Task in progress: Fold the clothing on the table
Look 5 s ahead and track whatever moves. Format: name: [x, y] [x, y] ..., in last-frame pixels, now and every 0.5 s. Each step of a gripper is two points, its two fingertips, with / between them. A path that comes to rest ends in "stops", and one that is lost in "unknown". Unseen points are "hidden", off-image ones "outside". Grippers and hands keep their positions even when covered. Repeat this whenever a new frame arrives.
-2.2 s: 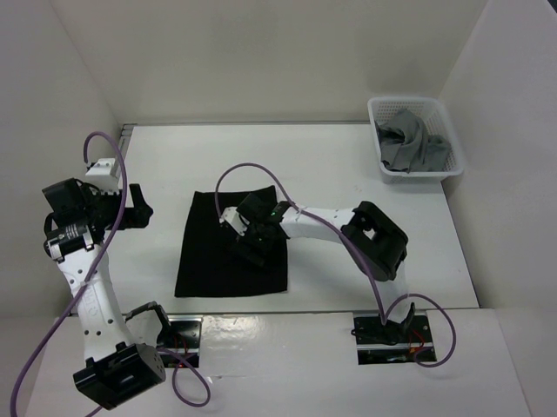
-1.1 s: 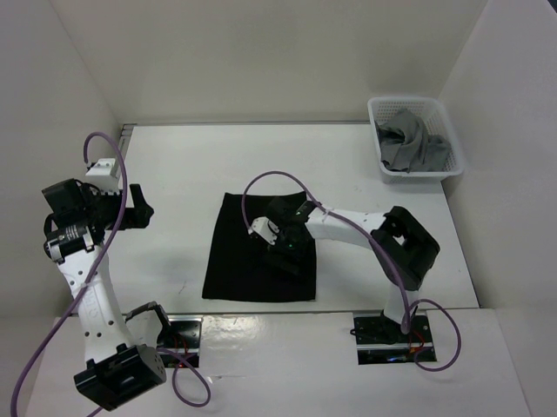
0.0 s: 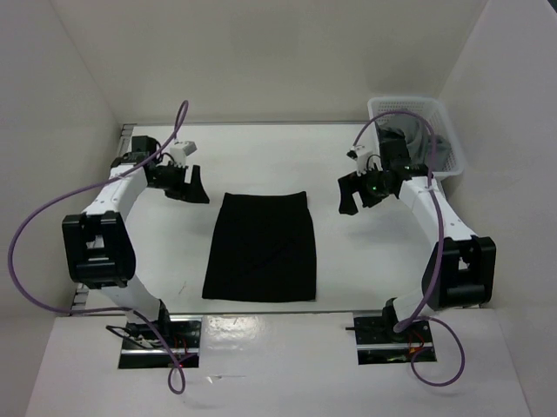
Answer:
black skirt: [262, 249] [262, 249] [262, 249] [262, 249] [262, 249] [262, 250] [262, 251] [262, 251] [262, 251] [262, 247] [264, 229]
robot's left gripper: [192, 197]/[208, 200] [212, 205]/[223, 207] [223, 198]/[232, 199] [224, 196]/[231, 197] [227, 198]/[227, 198] [226, 200]/[226, 200] [224, 201]/[224, 201] [224, 202]/[224, 202] [224, 202]/[224, 202] [223, 202]/[223, 202] [220, 177]/[220, 177]
robot's right gripper: [339, 211]/[360, 200] [333, 216]/[350, 209] [332, 213]/[349, 206] [332, 214]/[349, 207] [330, 212]/[346, 205] [314, 210]/[325, 207] [304, 205]/[312, 203] [301, 199]/[308, 198] [297, 198]/[301, 198] [300, 199]/[300, 199] [302, 177]/[302, 177]

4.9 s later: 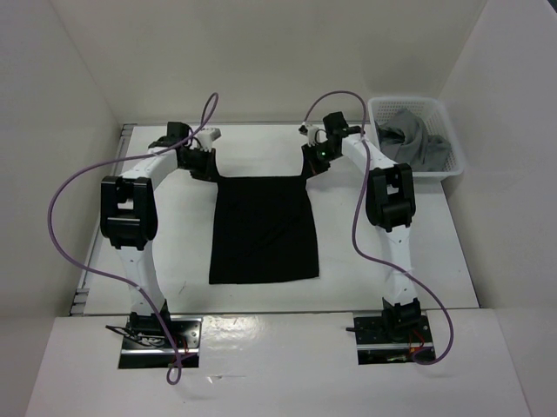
black skirt: [264, 231] [264, 213] [257, 204] [259, 212] [261, 222] [270, 231] [273, 233] stops
robot's left gripper: [221, 181]/[221, 181] [219, 165]/[219, 165] [211, 155]/[211, 155] [207, 170]/[207, 170] [208, 194]/[208, 194] [210, 218]/[210, 218] [206, 219]/[208, 221] [204, 216]/[206, 218] [169, 201]/[188, 208] [128, 202]/[157, 202] [130, 202]/[158, 201]
robot's right gripper: [302, 179]/[302, 179] [301, 160]/[301, 160] [296, 155]/[296, 155] [304, 158]/[304, 158] [302, 201]/[302, 201] [303, 227]/[303, 227] [308, 241]/[310, 235] [301, 277]/[301, 259] [282, 254]/[288, 234] [271, 253]/[278, 235] [266, 255]/[273, 238]

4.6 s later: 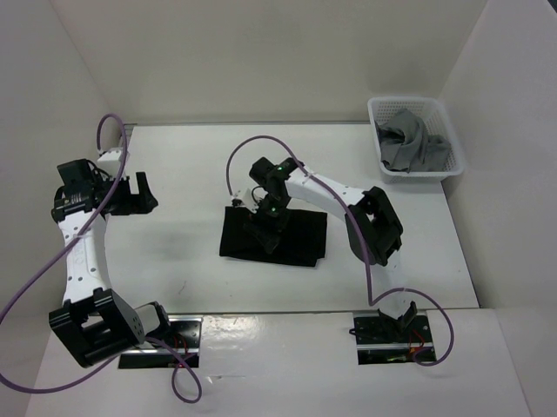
robot's left gripper: [128, 202]/[156, 202] [130, 202]/[158, 202] [131, 203]/[159, 202] [130, 203]/[159, 205] [129, 201]/[159, 204] [134, 204]/[163, 208] [141, 208]/[167, 212] [142, 208]/[168, 213] [142, 209]/[168, 214] stops
robot's right gripper: [269, 252]/[276, 233] [266, 257]/[272, 240] [264, 271]/[268, 253] [262, 289]/[264, 272] [263, 291]/[264, 272] [286, 263]/[290, 240] [299, 269]/[307, 249] [296, 271]/[303, 253] [294, 274]/[300, 257] [297, 276]/[304, 260] [310, 268]/[319, 248]

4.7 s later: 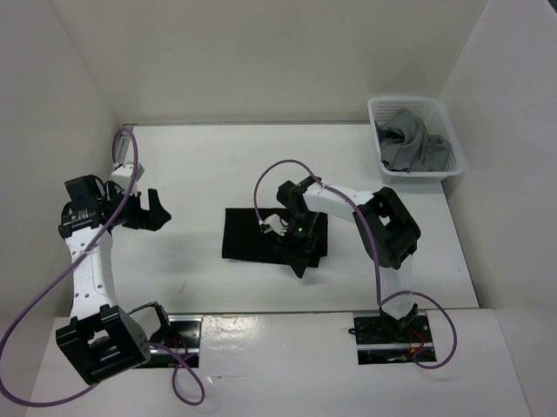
black skirt: [275, 237] [278, 235] [282, 232] [285, 230] [285, 230] [285, 230] [285, 230] [285, 231] [285, 231] [285, 232] [286, 226]
robot's left gripper: [145, 211]/[170, 215] [147, 212]/[171, 217] [180, 210]/[200, 220] [212, 219]/[222, 225] [226, 221]/[234, 225] [231, 224]/[234, 226] [233, 228]/[233, 228] stops
robot's right gripper: [300, 276]/[307, 259] [315, 256]/[325, 236] [310, 232]/[322, 211] [342, 229]/[360, 215] [349, 225]/[369, 214] [347, 227]/[365, 217] [342, 225]/[359, 217] [331, 218]/[345, 214] [324, 221]/[333, 218] [324, 225]/[328, 224] [329, 218]/[329, 218]

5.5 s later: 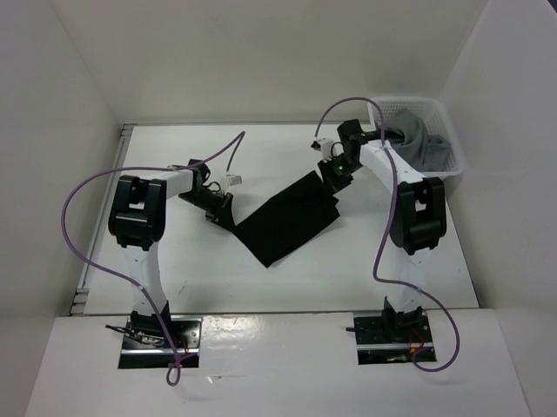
black skirt: [288, 220] [276, 229] [271, 238] [268, 240] [265, 243] [264, 245] [263, 247] [260, 247] stops
robot's left gripper: [235, 231]/[235, 231] [236, 232]/[236, 232] [236, 231]/[236, 231] [236, 230]/[236, 230] [238, 232]/[238, 232] [239, 233]/[239, 233] [240, 233]/[240, 233] [235, 233]/[235, 233] [212, 219]/[222, 218] [230, 187]/[235, 199] [270, 232]/[268, 246]
robot's right gripper: [325, 197]/[325, 197] [295, 209]/[295, 209] [275, 226]/[275, 226] [265, 240]/[265, 240] [253, 241]/[253, 241] [247, 252]/[247, 250] [234, 260]/[238, 242] [264, 258]/[267, 236] [304, 258]/[312, 239] [324, 255]/[336, 237] [344, 244]/[360, 230]

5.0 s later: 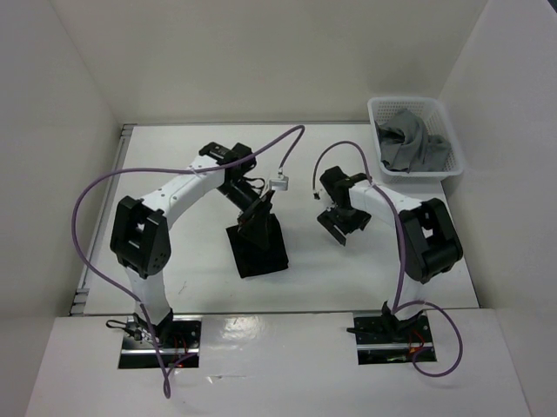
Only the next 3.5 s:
robot's left gripper: [270, 233]/[268, 247] [254, 236]/[256, 245] [245, 239]/[249, 244] [231, 204]/[237, 212] [168, 185]/[182, 190] [101, 215]/[129, 209] [92, 218]/[121, 210] [92, 215]/[122, 209]
robot's right gripper: [345, 244]/[361, 229] [350, 240]/[369, 228] [350, 240]/[368, 228] [349, 241]/[368, 228] [353, 228]/[374, 216] [413, 198]/[448, 201] [413, 204]/[447, 208] [415, 204]/[449, 209]

